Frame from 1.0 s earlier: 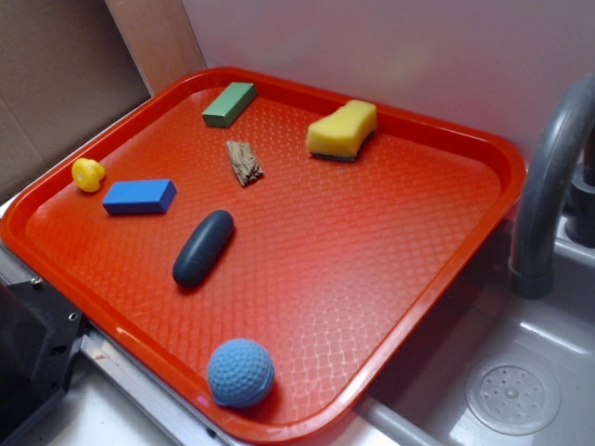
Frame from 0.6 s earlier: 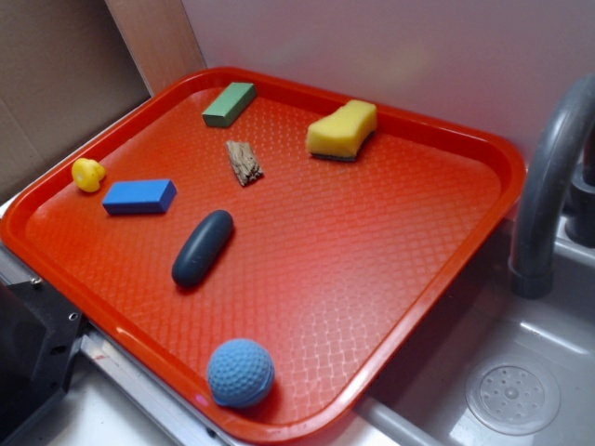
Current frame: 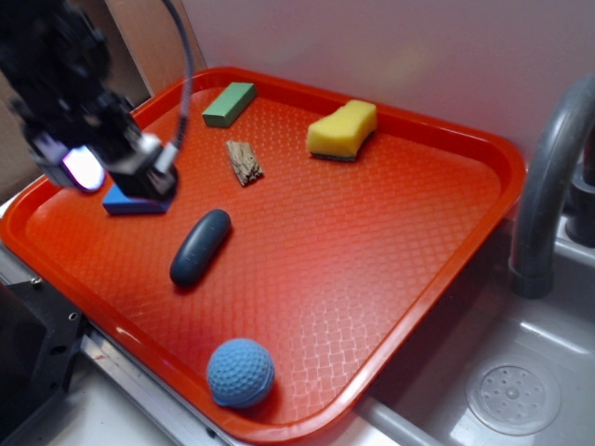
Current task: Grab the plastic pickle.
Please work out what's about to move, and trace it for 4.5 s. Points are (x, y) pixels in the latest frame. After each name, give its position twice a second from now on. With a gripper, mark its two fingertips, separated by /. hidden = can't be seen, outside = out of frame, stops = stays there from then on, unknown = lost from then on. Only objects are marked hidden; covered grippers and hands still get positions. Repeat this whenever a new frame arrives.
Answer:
dark green plastic pickle: (201, 247) (202, 246) (201, 238) (210, 233) (202, 234) (203, 235) (203, 236) (199, 234) (188, 229) (172, 194)
robot's right gripper: (103, 168)/(162, 172) (143, 221)/(197, 227) (187, 238)/(218, 242) (198, 235)/(229, 239) (170, 215)/(196, 220) (98, 76)/(113, 78) (91, 71)/(121, 75) (154, 185)/(208, 203) (170, 223)/(217, 237) (153, 177)/(186, 189)

